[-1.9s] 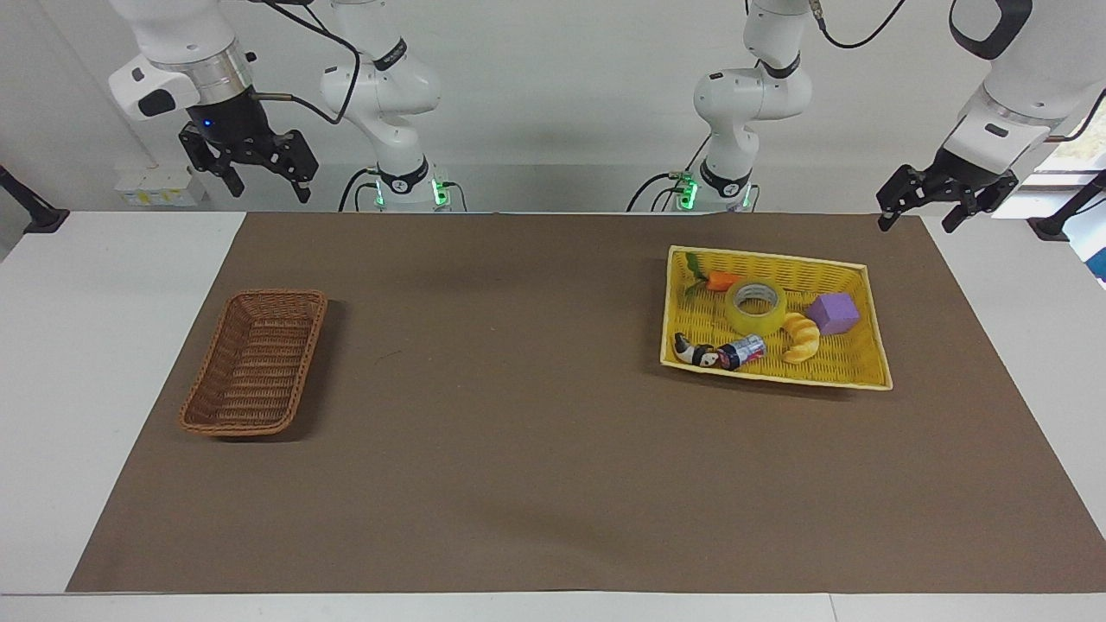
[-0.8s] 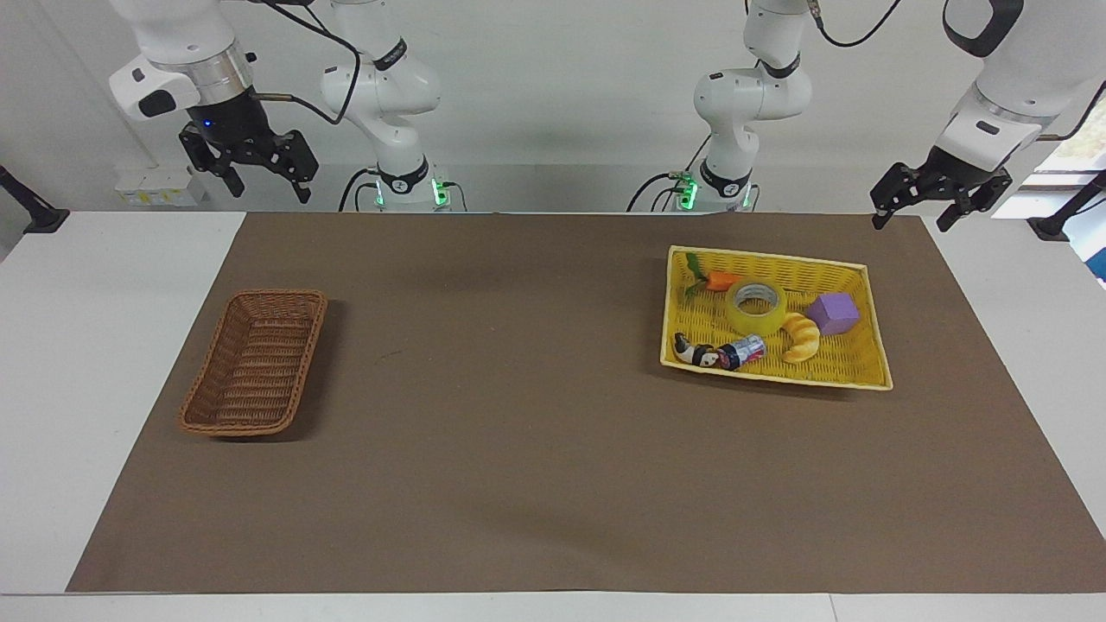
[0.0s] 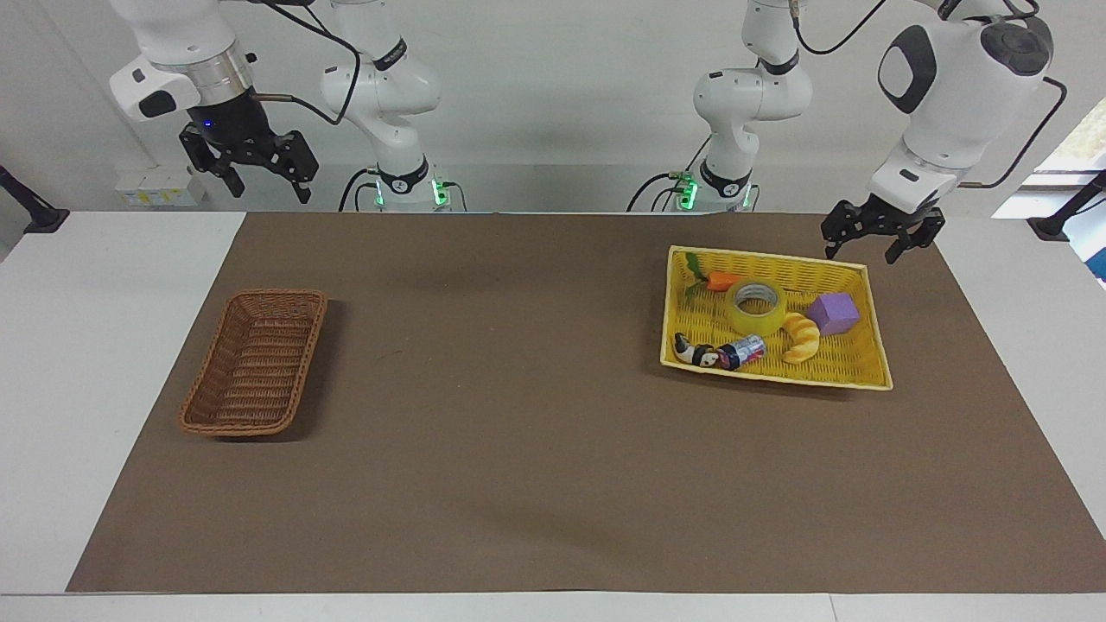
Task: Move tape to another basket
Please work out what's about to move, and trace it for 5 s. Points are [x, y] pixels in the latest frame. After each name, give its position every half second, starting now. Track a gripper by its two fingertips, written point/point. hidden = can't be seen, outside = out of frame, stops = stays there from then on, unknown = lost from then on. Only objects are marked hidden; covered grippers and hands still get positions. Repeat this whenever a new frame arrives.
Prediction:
yellow tape roll: [755, 306] [755, 306] [755, 306] [755, 306] [757, 303] [791, 289] [813, 257] [807, 232] [758, 214] [687, 213] [627, 219]
robot's left gripper: [819, 262]/[874, 266] [790, 284]/[840, 288] [779, 291]/[826, 295] [764, 302]/[795, 305] [776, 308]/[787, 309] [817, 296]/[829, 297] [842, 249]/[856, 250] [843, 223]/[856, 224] [766, 222]/[778, 225] [700, 217]/[711, 221] [644, 237]/[655, 240]
robot's right gripper: [242, 193]/[304, 198] [242, 193]/[304, 198] [242, 192]/[304, 198] [242, 192]/[304, 197] [242, 192]/[303, 197] [240, 190]/[303, 195] [308, 203]/[368, 191] [406, 201]/[460, 179] [460, 205]/[510, 178] [506, 209]/[551, 180] [530, 203]/[573, 171]

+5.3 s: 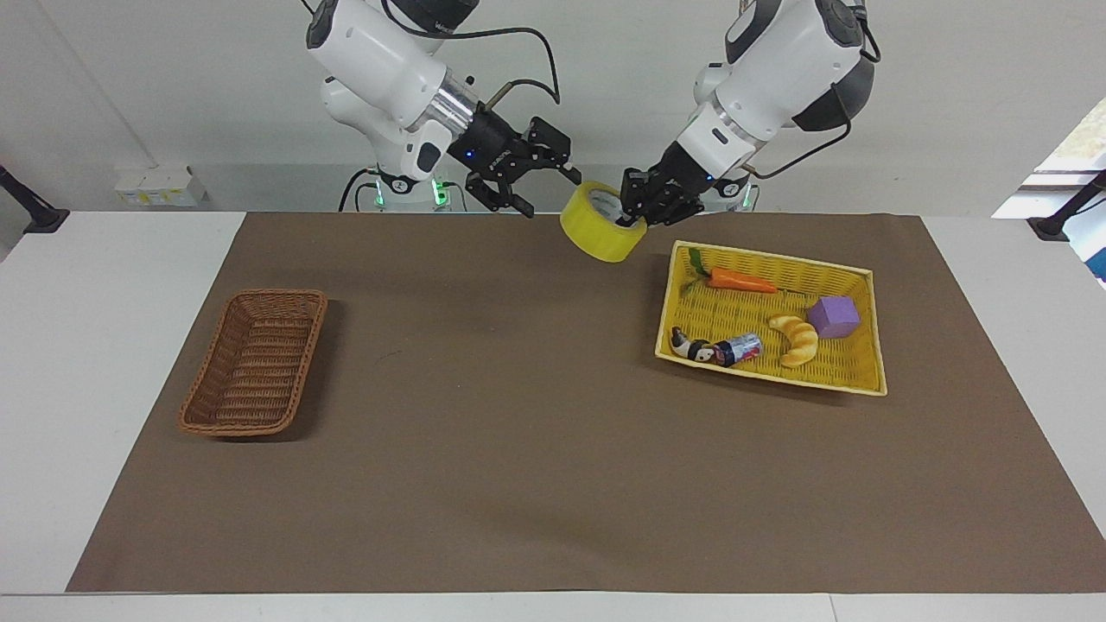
yellow tape roll: [603, 221] [585, 218] [563, 212] [546, 205] [469, 204] [353, 227] [290, 277] [264, 336] [264, 346] [262, 353] [259, 359]
robot's left gripper: [614, 230]/[625, 233] [586, 221]/[598, 225] [579, 215]/[591, 218] [583, 198]/[623, 208] [604, 202]/[638, 209] [697, 242]/[736, 241] [827, 261]/[872, 256] [904, 248]/[959, 246] [906, 232]/[966, 229] stops
robot's right gripper: [536, 212]/[580, 181] [535, 217]/[576, 187] [551, 213]/[560, 207] [544, 209]/[544, 209] [479, 209]/[479, 209] [339, 229]/[339, 229] [282, 315]/[282, 315] [263, 342]/[263, 342] [262, 352]/[266, 350] [247, 359]/[272, 346] [193, 375]/[238, 358]

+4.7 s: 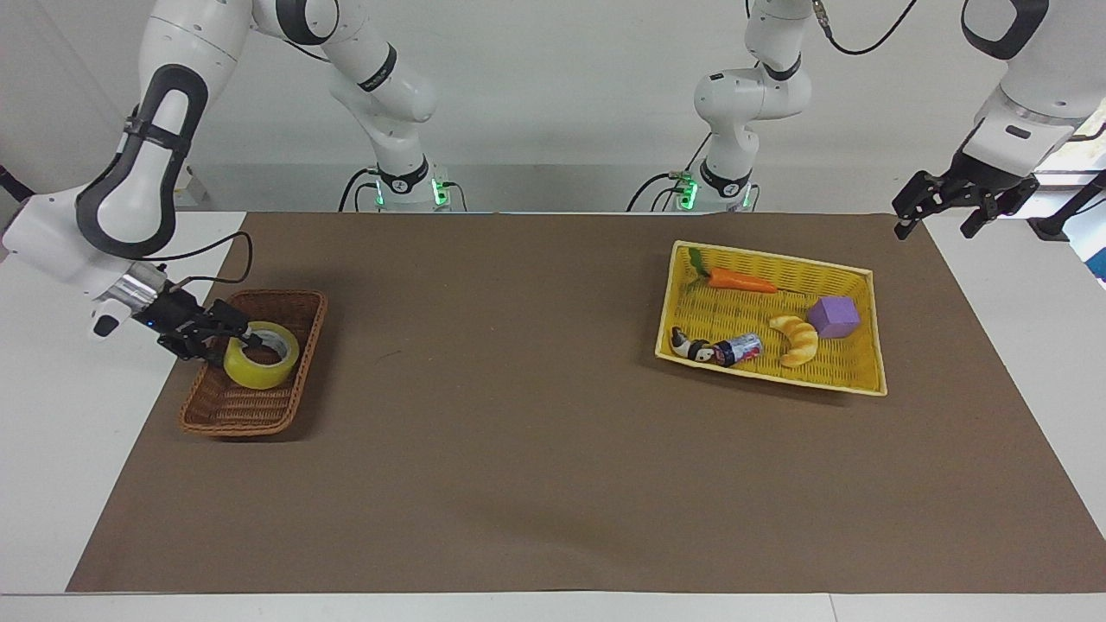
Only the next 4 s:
robot's right gripper: [227, 363]/[260, 346] [185, 374]/[237, 358] [204, 344]/[263, 336] [268, 290]/[325, 291] [279, 243]/[337, 248] [244, 183]/[304, 189] stops

